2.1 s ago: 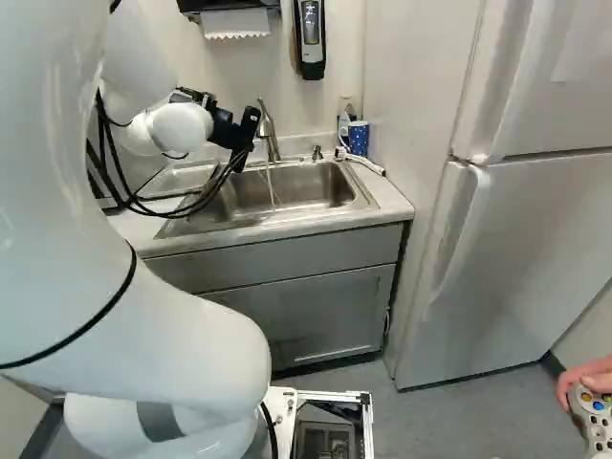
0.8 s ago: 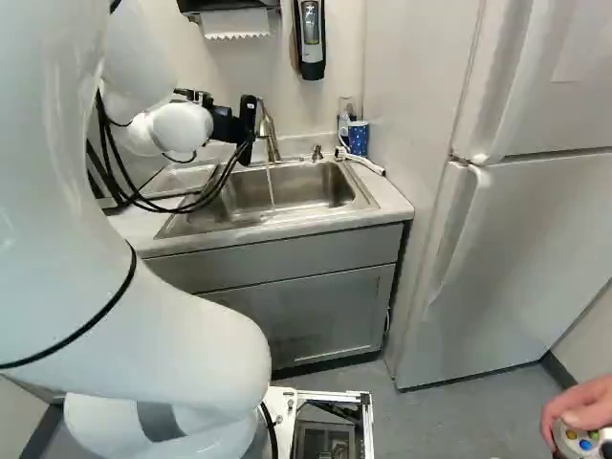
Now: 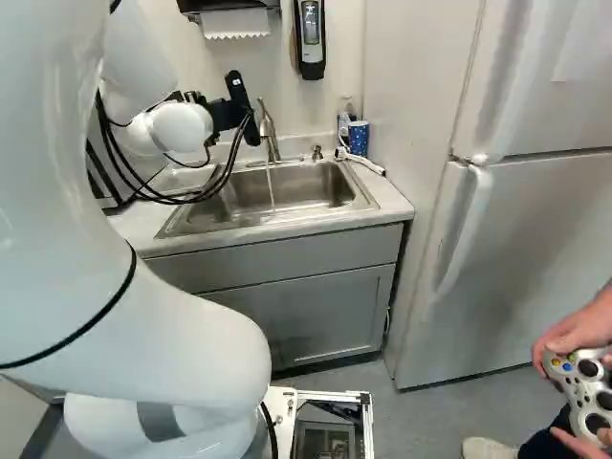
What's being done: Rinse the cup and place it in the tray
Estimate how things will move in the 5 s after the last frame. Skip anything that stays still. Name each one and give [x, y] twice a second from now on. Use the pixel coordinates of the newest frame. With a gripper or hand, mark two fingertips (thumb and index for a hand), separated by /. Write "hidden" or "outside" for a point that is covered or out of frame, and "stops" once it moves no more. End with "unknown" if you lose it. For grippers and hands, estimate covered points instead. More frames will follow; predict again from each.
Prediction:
dark blue cup: [203, 119] [204, 120] [204, 120] [206, 121] [208, 122] [208, 123] [206, 123] [197, 122] [189, 124] [183, 132] [177, 140]
black robot gripper: [197, 104]/[210, 132] [194, 108]/[214, 131] [192, 111]/[217, 130] [192, 115]/[220, 128] [192, 120]/[224, 125] [193, 123]/[225, 122] [191, 123]/[222, 121] [182, 122]/[214, 119] [174, 124]/[206, 122] [167, 132]/[200, 129] [161, 140]/[193, 137]
human hand on the left: [547, 345]/[545, 377] [602, 402]/[591, 430] outside outside outside outside outside outside outside outside outside

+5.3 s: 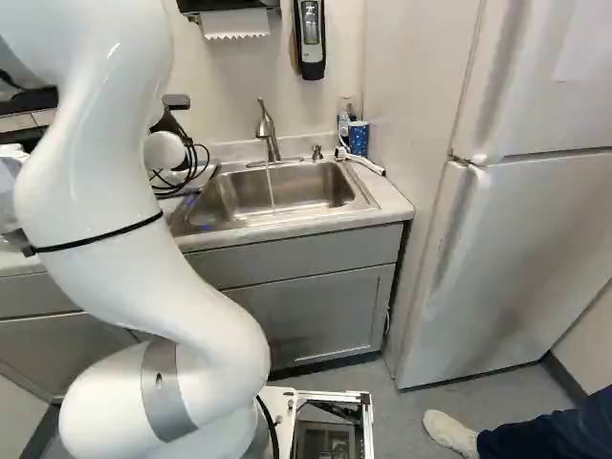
dark blue cup: [173, 145] [175, 153] [177, 160] stops
black robot gripper: [158, 145]/[189, 142] [160, 153]/[192, 151] [161, 160]/[194, 157] [162, 162]/[195, 159] [159, 162]/[198, 158] [152, 162]/[205, 156] [146, 158]/[207, 150] [143, 150]/[204, 142] [140, 142]/[203, 134] [143, 135]/[208, 127] [149, 127]/[213, 120]
human hand on the left: outside outside outside outside outside outside [608, 382]/[571, 394] [609, 389]/[585, 406] [610, 400]/[607, 426] outside outside

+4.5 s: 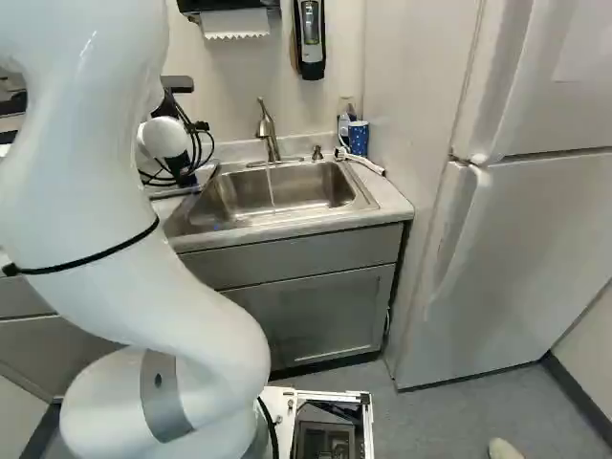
black robot gripper: [143, 135]/[208, 127] [149, 127]/[213, 120] [158, 119]/[222, 112] [170, 109]/[234, 104] [184, 101]/[247, 95] [194, 93]/[256, 88] [201, 93]/[263, 87] [202, 95]/[262, 90] [202, 97]/[262, 92] stops

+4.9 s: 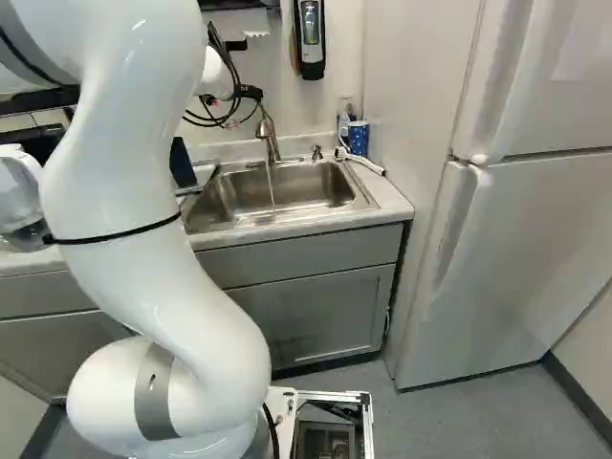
black robot gripper: [201, 100]/[262, 96] [201, 102]/[262, 98] [203, 105]/[265, 101] [209, 108]/[271, 104] [219, 112]/[280, 108] [229, 130]/[286, 125] [239, 148]/[293, 142] [245, 161]/[295, 156] [251, 174]/[296, 170] stops

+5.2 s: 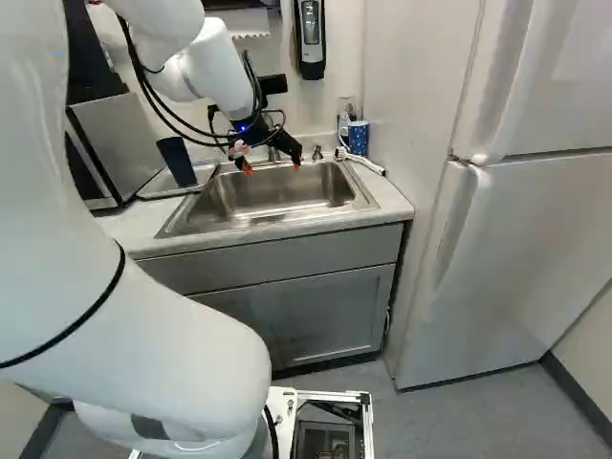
dark blue cup: [177, 162] [180, 160] [187, 155] [196, 151] [204, 146] [214, 143] [226, 140] [237, 137] [242, 136] [242, 136] hidden
metal faucet handle: [264, 114] [266, 113] [269, 110] [273, 108] [278, 106] [285, 105] [294, 104] [303, 103] stops

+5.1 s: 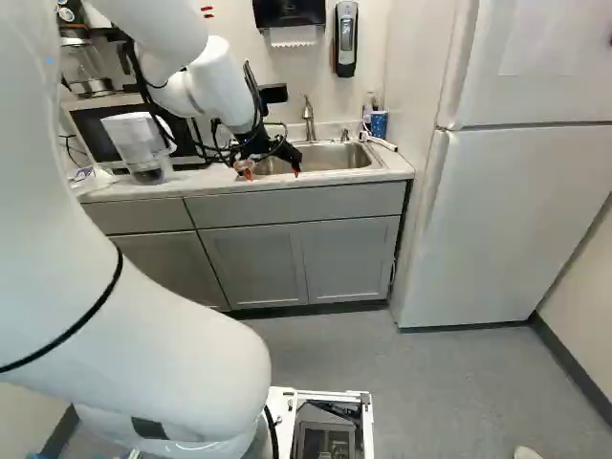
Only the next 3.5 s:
black robot gripper: [251, 180]/[296, 177] [250, 186]/[296, 184] [250, 193]/[297, 189] [250, 201]/[300, 198] [251, 209]/[303, 206] [251, 215]/[304, 212] [251, 219]/[305, 217] [251, 222]/[305, 219]

